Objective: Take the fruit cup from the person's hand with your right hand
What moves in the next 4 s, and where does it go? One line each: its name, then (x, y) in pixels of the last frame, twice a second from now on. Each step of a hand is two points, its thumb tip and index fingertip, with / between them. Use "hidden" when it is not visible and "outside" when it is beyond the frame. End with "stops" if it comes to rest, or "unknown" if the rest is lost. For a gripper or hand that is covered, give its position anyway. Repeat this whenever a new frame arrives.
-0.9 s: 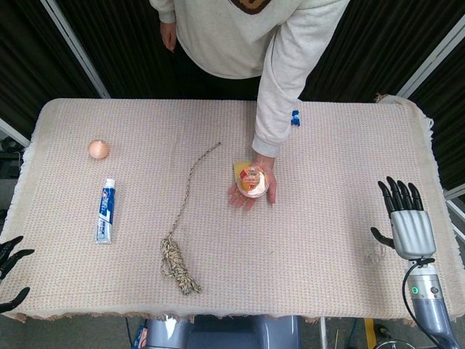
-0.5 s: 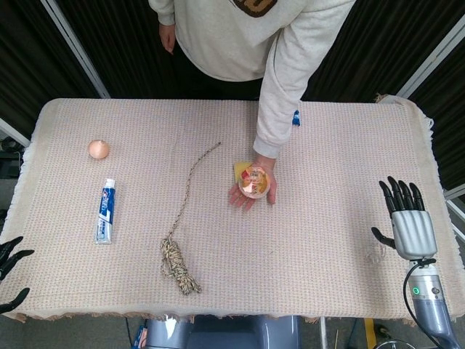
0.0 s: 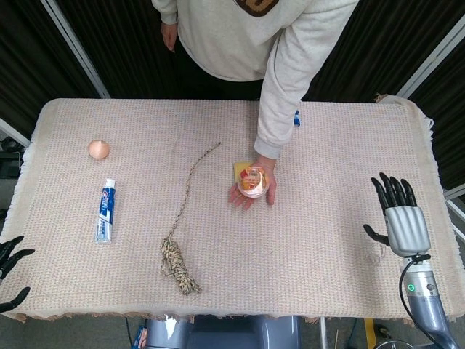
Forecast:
orange fruit cup: (253, 182) (252, 181) (253, 180) (252, 180) (252, 180) (254, 179) (263, 177) (336, 196) (333, 220)
right robot hand: (365, 225)/(372, 177) (312, 221)/(309, 177) (266, 215)/(259, 174) (257, 204)/(252, 166) (250, 199)/(246, 165) (250, 196)/(246, 164) (259, 192)/(256, 159) (326, 210)/(328, 177) (340, 233)/(340, 196)

